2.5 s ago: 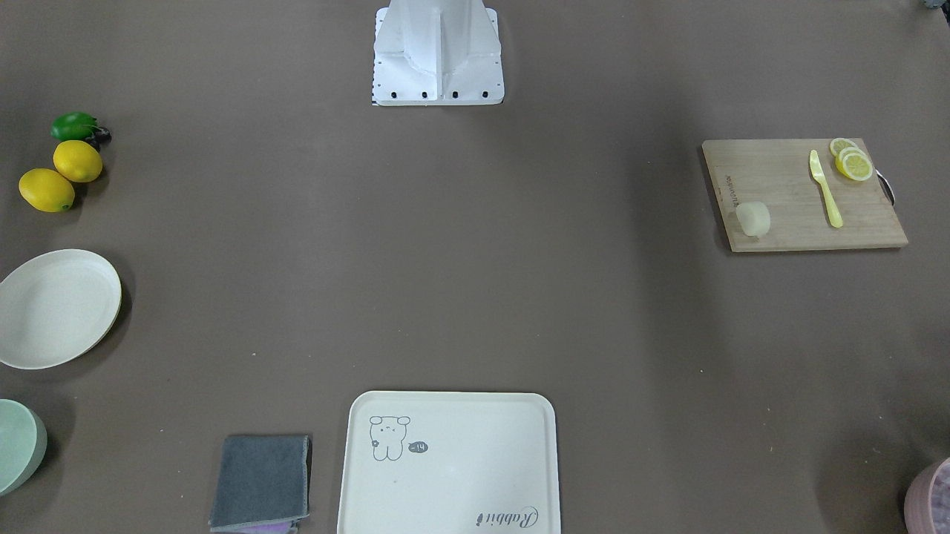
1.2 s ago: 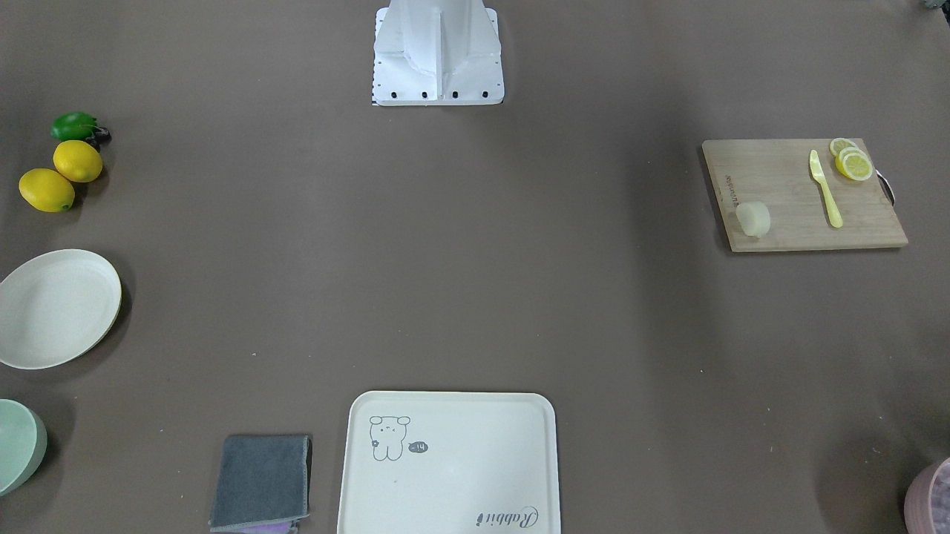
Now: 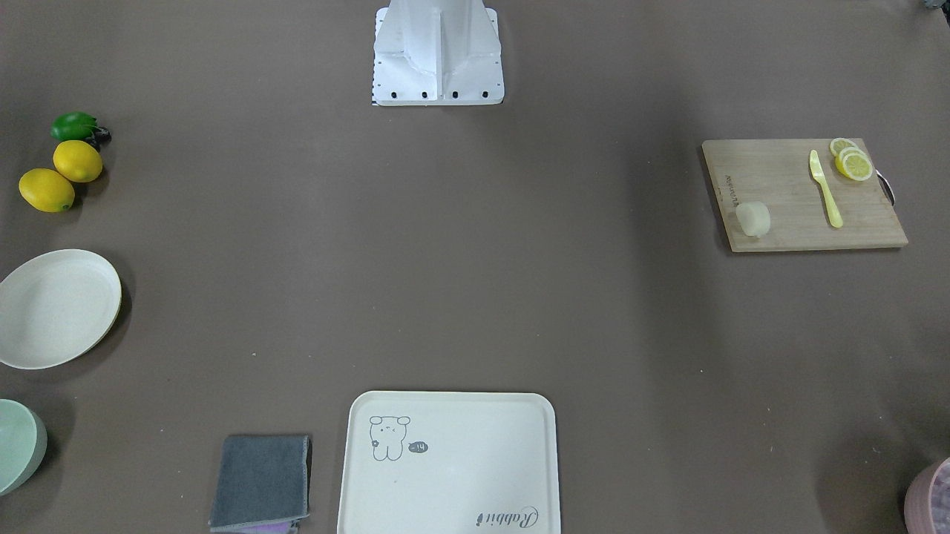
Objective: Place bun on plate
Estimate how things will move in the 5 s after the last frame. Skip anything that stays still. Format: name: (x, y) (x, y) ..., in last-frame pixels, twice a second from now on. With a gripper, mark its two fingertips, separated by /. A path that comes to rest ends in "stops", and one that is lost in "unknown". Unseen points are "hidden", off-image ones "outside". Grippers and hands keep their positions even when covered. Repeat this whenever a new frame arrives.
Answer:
robot's right gripper: outside outside outside outside outside outside outside outside (14, 294)/outside (23, 289)/outside (20, 287)/outside

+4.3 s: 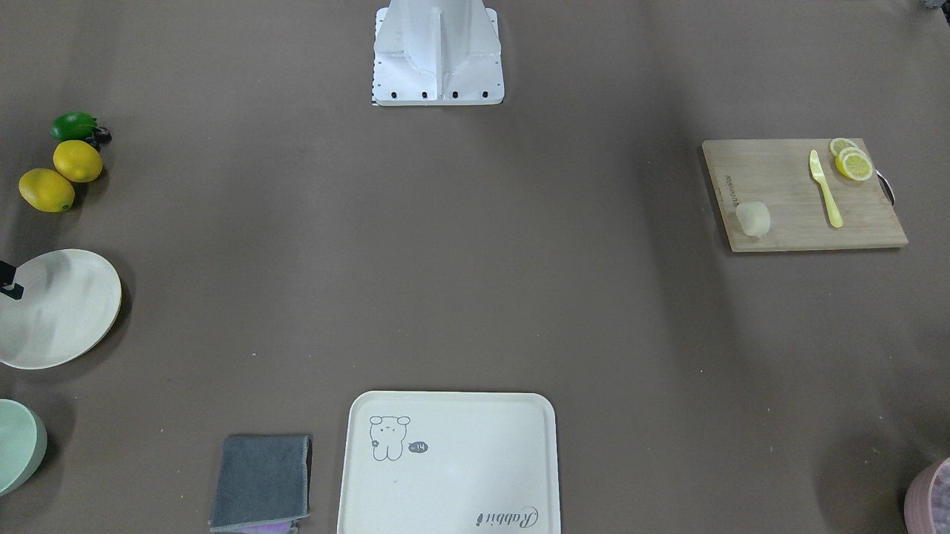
round cream plate: (55, 309) (58, 299) (61, 289) (76, 284) (102, 281) (195, 273) (330, 261) (448, 250) stops
robot's left gripper: outside outside outside outside outside outside outside outside outside/(906, 203) (863, 212)/(817, 204) (804, 214)/(756, 209)
robot's right gripper: (22, 292)/outside (23, 287)/outside (14, 289)/outside (17, 290)/(13, 291) (18, 282)/(16, 283) (178, 267)/(176, 267) (353, 254)/(351, 254) (400, 241)/(398, 241) (403, 244)/(393, 244) (400, 249)/(356, 250) (373, 266)/(324, 267)

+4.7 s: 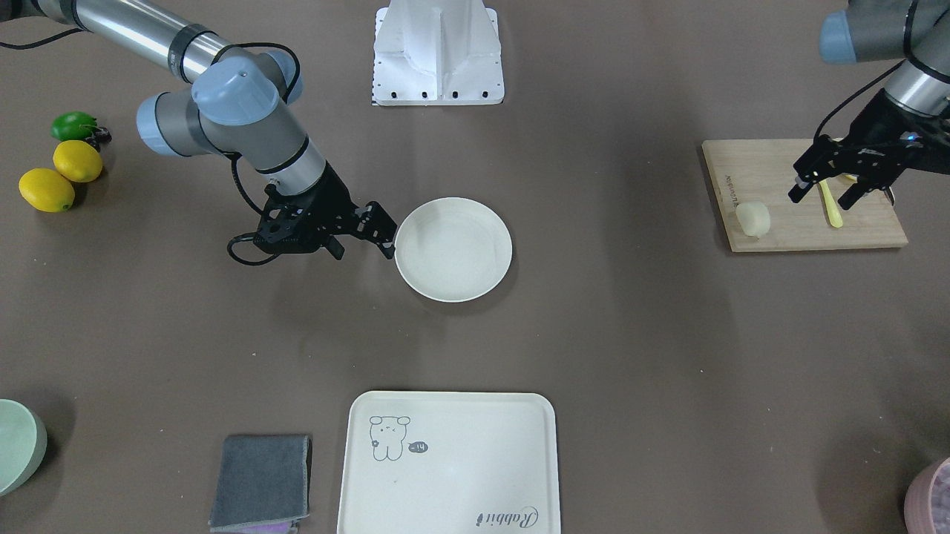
pale steamed bun: (753, 218) (753, 218) (753, 218) (754, 218) (755, 218) (757, 214) (706, 226) (640, 241) (577, 250) (521, 242) (469, 236)
robot's left gripper: (841, 208)/(793, 202) (797, 219)/(749, 216) (790, 222)/(742, 219) (778, 221)/(738, 218) (769, 221)/(743, 219) (764, 217)/(756, 217) (762, 222)/(754, 221) (694, 259)/(685, 258) (568, 245)/(558, 244) (504, 232)/(495, 231) (468, 238)/(457, 238)
robot's right gripper: (390, 256)/(343, 256) (368, 268)/(320, 269) (361, 274)/(313, 274) (359, 276)/(310, 276) (359, 276)/(310, 276) (359, 275)/(310, 275) (357, 274)/(308, 274) (318, 281)/(269, 280) (222, 300)/(169, 300) (196, 304)/(142, 304) (196, 303)/(142, 304)

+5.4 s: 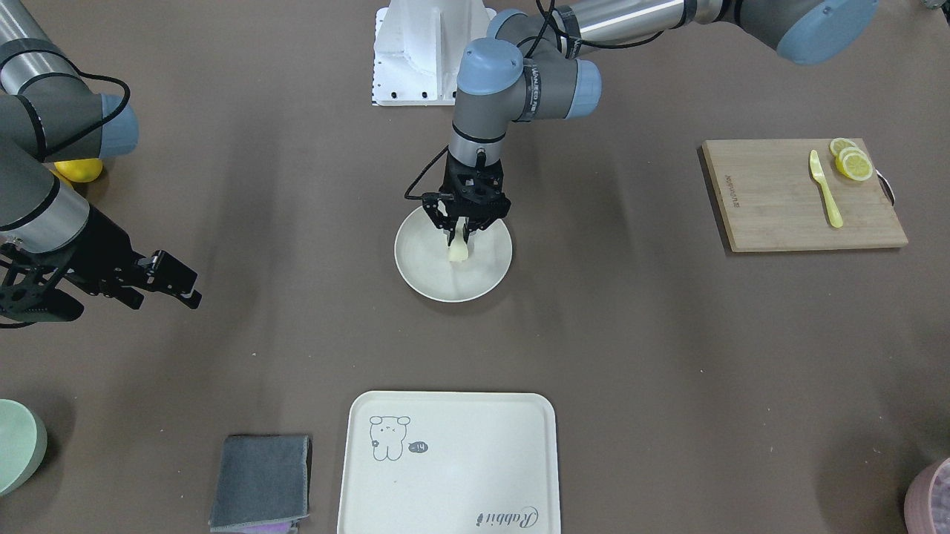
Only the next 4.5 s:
robot's left gripper: (463, 243)/(451, 243) (470, 239)/(434, 237) (531, 259)/(475, 257) (665, 313)/(602, 315) (763, 336)/(698, 343) (915, 316)/(844, 319) outside outside outside outside
robot's right gripper: (196, 303)/(142, 304) (194, 303)/(140, 303) (174, 300)/(121, 300) (28, 298)/outside outside outside outside outside outside outside

